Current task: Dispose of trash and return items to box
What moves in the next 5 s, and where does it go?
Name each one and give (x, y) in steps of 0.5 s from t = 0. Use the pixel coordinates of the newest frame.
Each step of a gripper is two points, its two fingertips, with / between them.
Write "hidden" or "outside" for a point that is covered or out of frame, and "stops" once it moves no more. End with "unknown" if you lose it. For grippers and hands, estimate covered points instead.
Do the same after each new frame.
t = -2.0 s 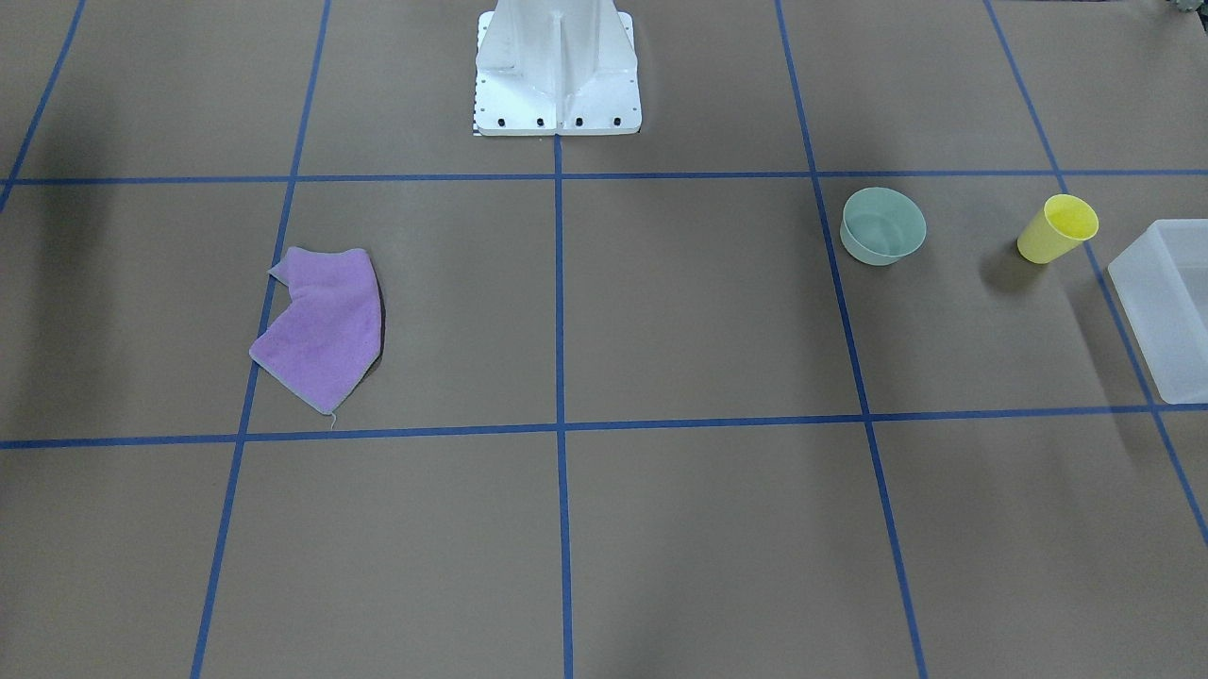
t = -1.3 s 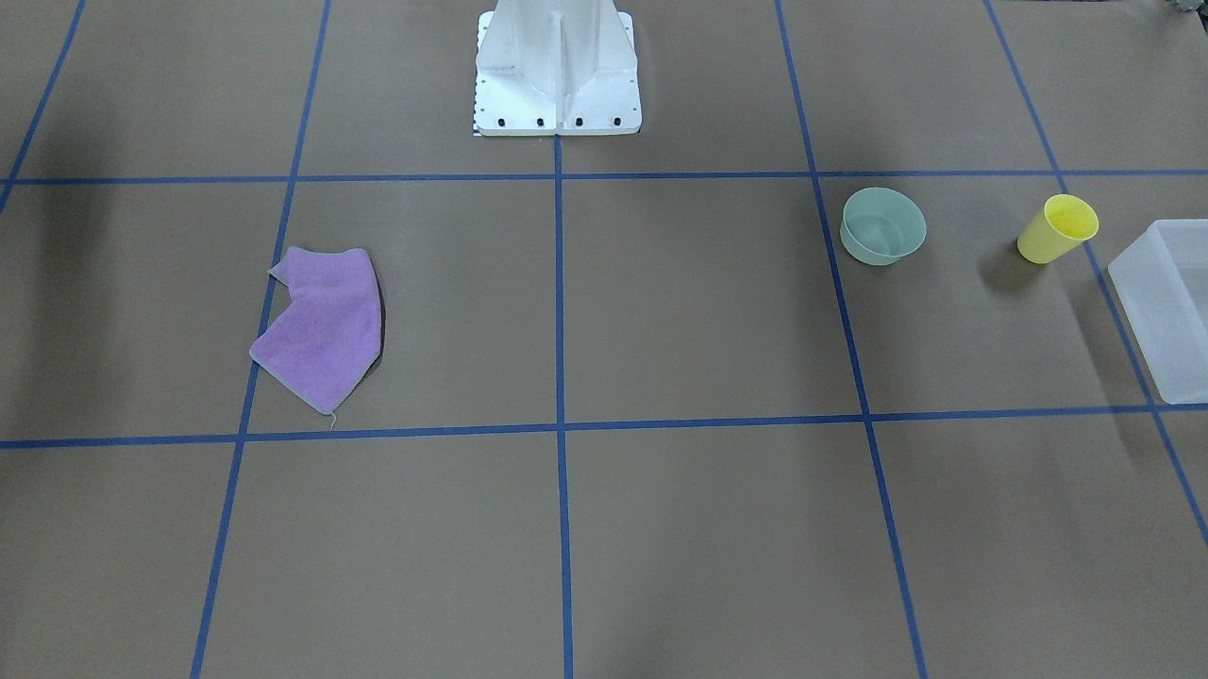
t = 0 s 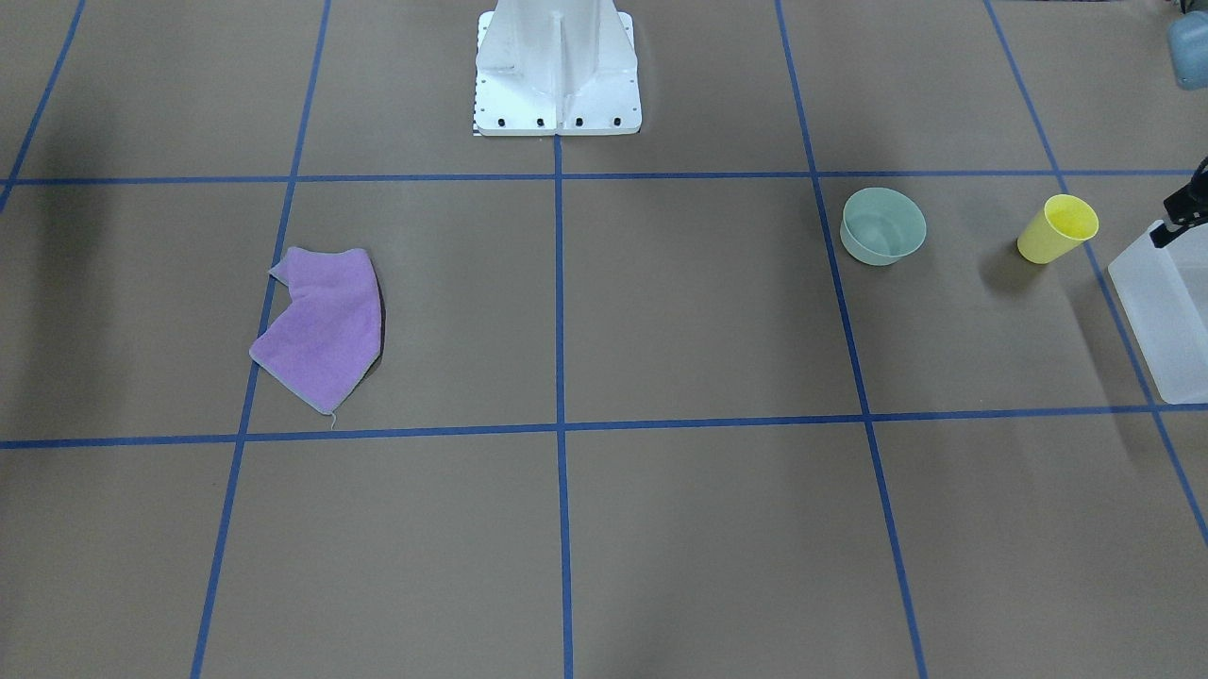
robot's left gripper: outside/(1155, 243) (1151, 229)/(1089, 226) (1094, 237)/(1032, 239) (1082, 238)/(1021, 242) (1077, 232)/(1017, 237) (1072, 229)/(1017, 234) (1064, 231)/(1019, 235) (1040, 234)/(1039, 234) (1035, 212)/(1033, 212) (1188, 243)/(1186, 243) outside

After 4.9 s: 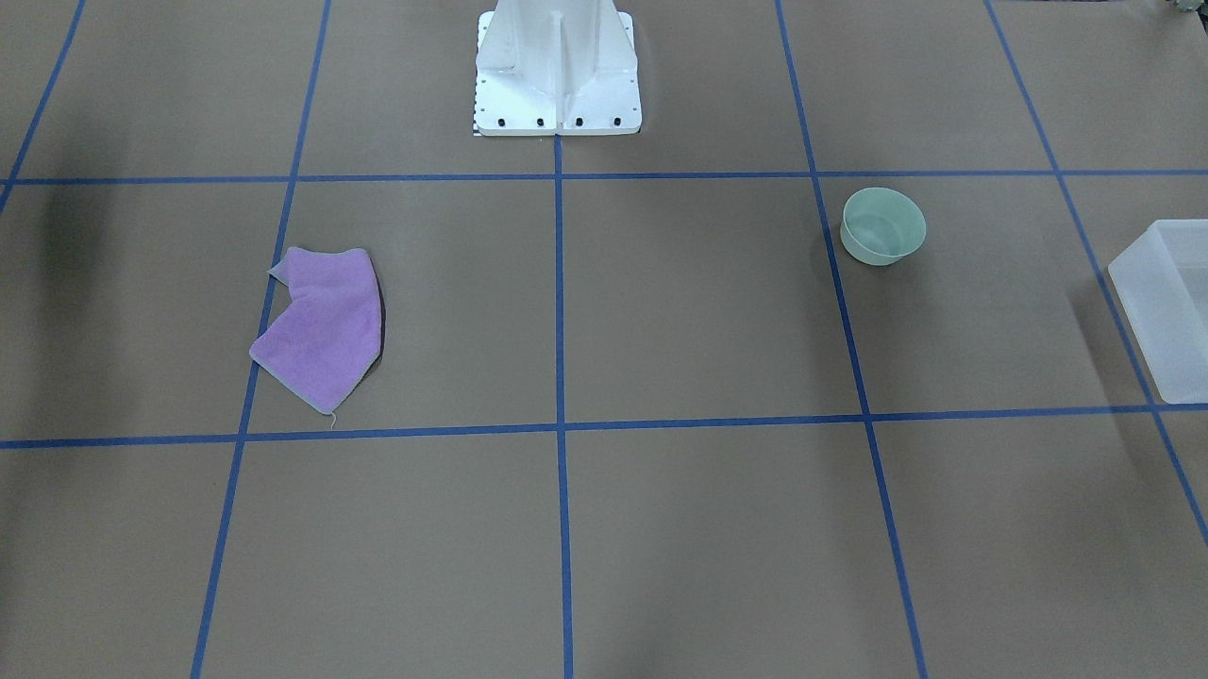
robot's left gripper: outside outside outside outside outside outside outside outside outside/(1148, 286) (1030, 249)/(973, 245) (964, 235)/(912, 232)

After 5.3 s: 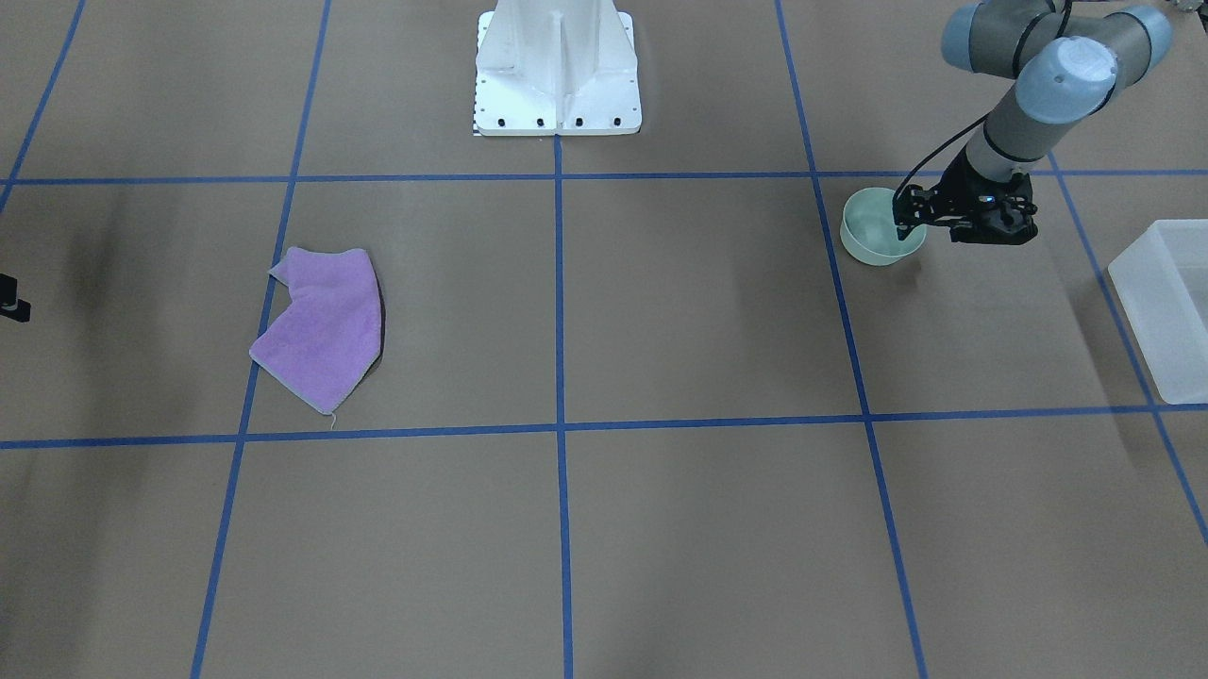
pale green bowl: (881, 226) (876, 230) (932, 234) (1085, 250) (1182, 260) hidden hidden (1204, 300) (1197, 312) (1188, 326) (1192, 326)
robot's left gripper: (949, 239)/(900, 236) (920, 240)/(900, 239) (943, 234)/(941, 233) (1109, 244)/(1107, 243) outside outside outside outside outside outside outside
robot's right gripper: (28, 315)/outside (87, 320)/(6, 336) (118, 319)/(39, 335) (137, 318)/(60, 336) (162, 321)/(87, 338) (169, 320)/(94, 337) (170, 320)/(95, 337) (170, 320)/(96, 337) (170, 321)/(95, 338) (208, 321)/(135, 334) (296, 310)/(230, 313)

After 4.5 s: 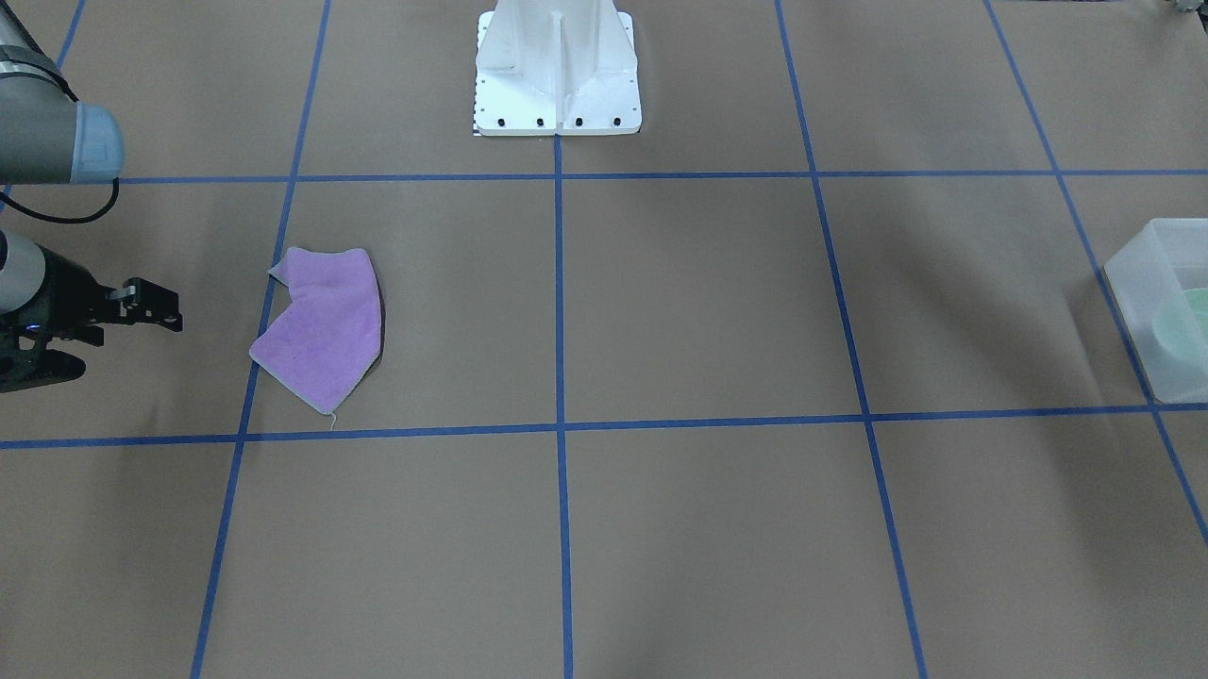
purple cloth: (323, 326) (323, 326) (323, 326) (325, 326) (318, 325) (192, 307) (66, 290) hidden hidden hidden hidden
robot's left gripper: outside outside outside outside/(1206, 327) outside/(1202, 316) outside/(1193, 316) (1142, 318)/(1085, 318) (1105, 318)/(1046, 320) (1104, 318)/(1044, 319) (1104, 316)/(1045, 317) (1133, 323)/(1068, 317)
robot's right gripper: (201, 321)/(128, 335) (292, 312)/(225, 315) (331, 304)/(268, 301) (344, 308)/(291, 301) (326, 301)/(316, 299) (281, 294)/(280, 294) (33, 275)/(31, 275) outside outside outside outside

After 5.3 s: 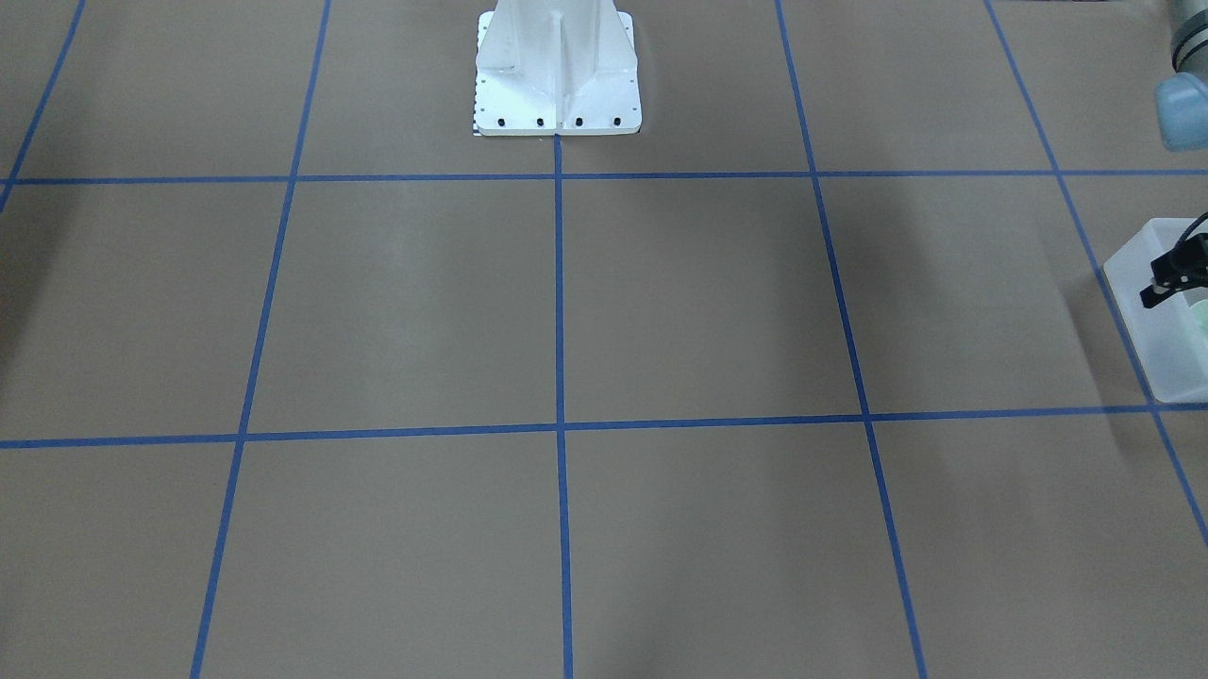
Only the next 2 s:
robot's left gripper: outside/(1143, 304) outside outside outside outside

